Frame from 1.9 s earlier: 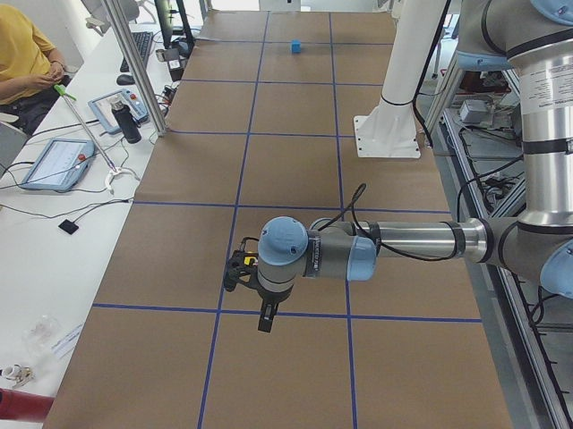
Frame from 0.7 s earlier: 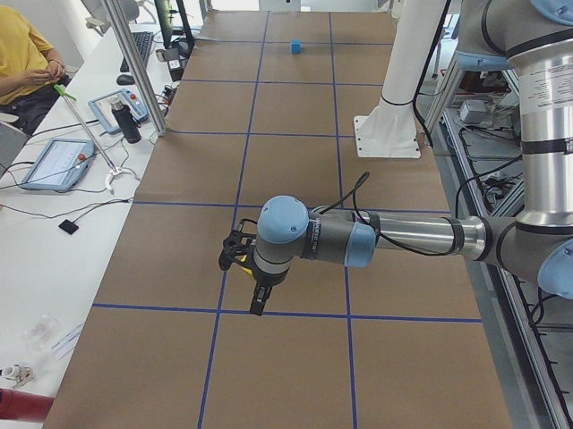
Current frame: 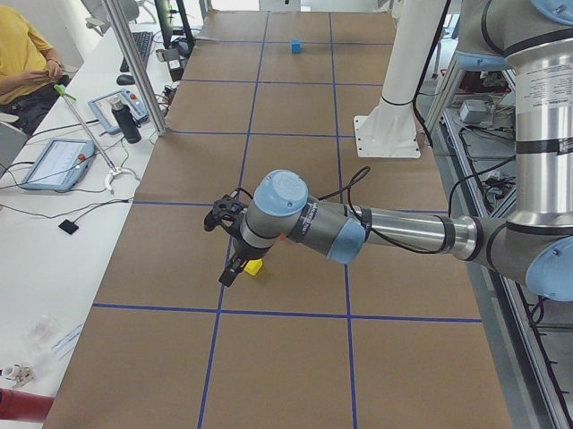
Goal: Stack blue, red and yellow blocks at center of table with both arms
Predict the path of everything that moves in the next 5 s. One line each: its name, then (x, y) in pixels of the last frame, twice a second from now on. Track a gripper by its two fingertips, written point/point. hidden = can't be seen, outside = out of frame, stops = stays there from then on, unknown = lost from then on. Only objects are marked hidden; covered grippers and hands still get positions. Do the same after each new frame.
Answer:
blue block: (295, 46) (295, 46) (295, 46) (295, 46) (295, 46) (280, 52) (267, 64) (265, 82) (264, 100) (267, 113) (270, 123)
robot's right gripper: (288, 10)/(285, 5) (293, 27)/(293, 21) (295, 43)/(295, 35) (297, 52)/(295, 45) (296, 55)/(294, 50) (283, 60)/(281, 55) (267, 73)/(264, 69) (263, 90)/(260, 86) (262, 107)/(262, 102) (267, 128)/(268, 121) (270, 135)/(272, 128)

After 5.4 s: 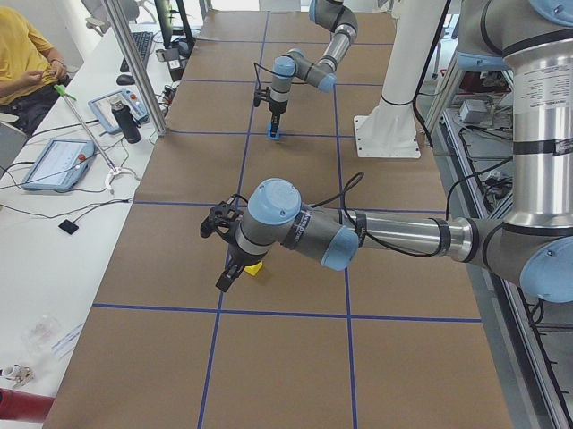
red block: hidden hidden (281, 227) (281, 227) (281, 227) (282, 226) (284, 226) (286, 221) (283, 198) (276, 161) (271, 131)
robot's left gripper: (224, 285)/(244, 258) (223, 282)/(243, 254) (227, 261)/(246, 235) (242, 239)/(257, 215) (256, 227)/(272, 208) (267, 222)/(283, 206) (276, 227)/(292, 212) (280, 227)/(290, 217) (279, 210)/(289, 201) (267, 167)/(274, 157) (267, 130)/(270, 120)
robot's right gripper: (272, 137)/(273, 128) (259, 122)/(262, 111) (238, 74)/(239, 66) (242, 29)/(239, 21) (262, 7)/outside (282, 4)/outside (285, 4)/outside (286, 4)/outside (288, 5)/outside (294, 9)/(292, 2) (292, 9)/(291, 3)

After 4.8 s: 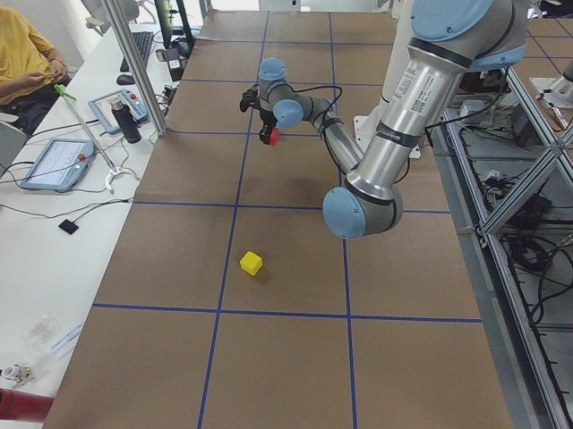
red block: (271, 137) (271, 121) (271, 117) (272, 119) stops
robot's left gripper: (266, 139)/(271, 129) (267, 123)/(269, 114) (270, 126)/(272, 118) (271, 128)/(273, 120) (271, 127)/(273, 120) (271, 128)/(273, 120) (271, 127)/(272, 119) (271, 128)/(272, 120) (271, 129)/(272, 121) (270, 125)/(273, 112) (264, 128)/(270, 114)

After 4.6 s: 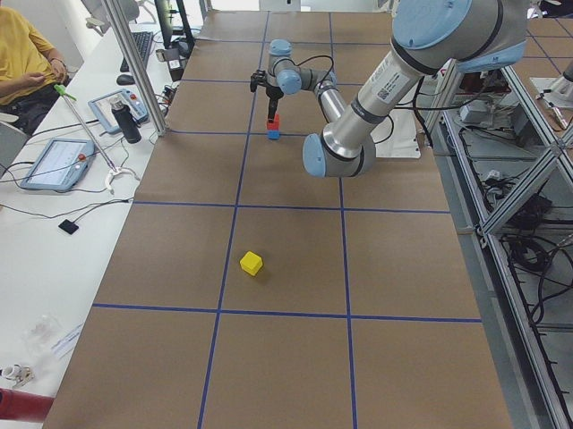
yellow block: (251, 263) (251, 263) (251, 263) (251, 263) (251, 263) (251, 263) (251, 263) (251, 263) (251, 256) (252, 234) (257, 190)
robot's left gripper: (270, 124)/(273, 111) (262, 131)/(270, 116) (244, 179)/(258, 163) (244, 235)/(260, 217) (245, 267)/(260, 248) (245, 273)/(259, 253) (244, 274)/(258, 254) (241, 276)/(255, 256) (243, 270)/(252, 257) (245, 242)/(253, 231) (239, 188)/(245, 177)

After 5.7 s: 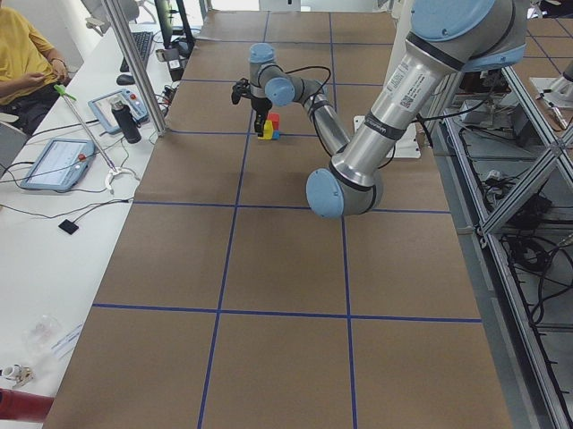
yellow block: (265, 131) (268, 124) (271, 118) (274, 111) stops
robot's left gripper: (264, 131)/(267, 122) (273, 116)/(274, 108) (272, 117)/(274, 109) (270, 118)/(271, 111) (270, 118)/(271, 110) (270, 118)/(272, 111) (270, 119)/(272, 111) (270, 118)/(272, 104) (265, 105)/(269, 92) (252, 116)/(260, 102) (224, 175)/(241, 159)

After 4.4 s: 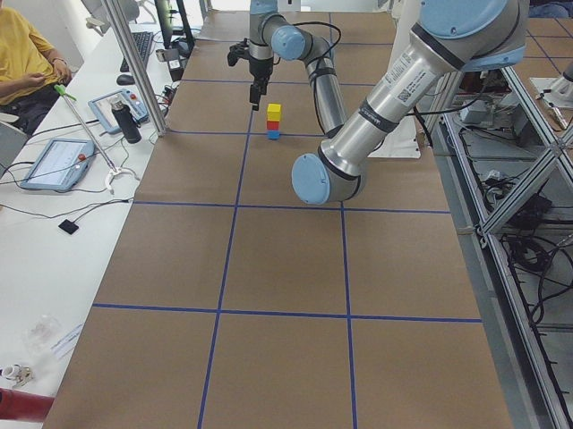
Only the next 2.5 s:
robot's left gripper: (256, 111)/(263, 96) (227, 161)/(243, 146) (235, 261)/(249, 234) (268, 326)/(277, 293) (277, 322)/(282, 288) (275, 321)/(281, 287)

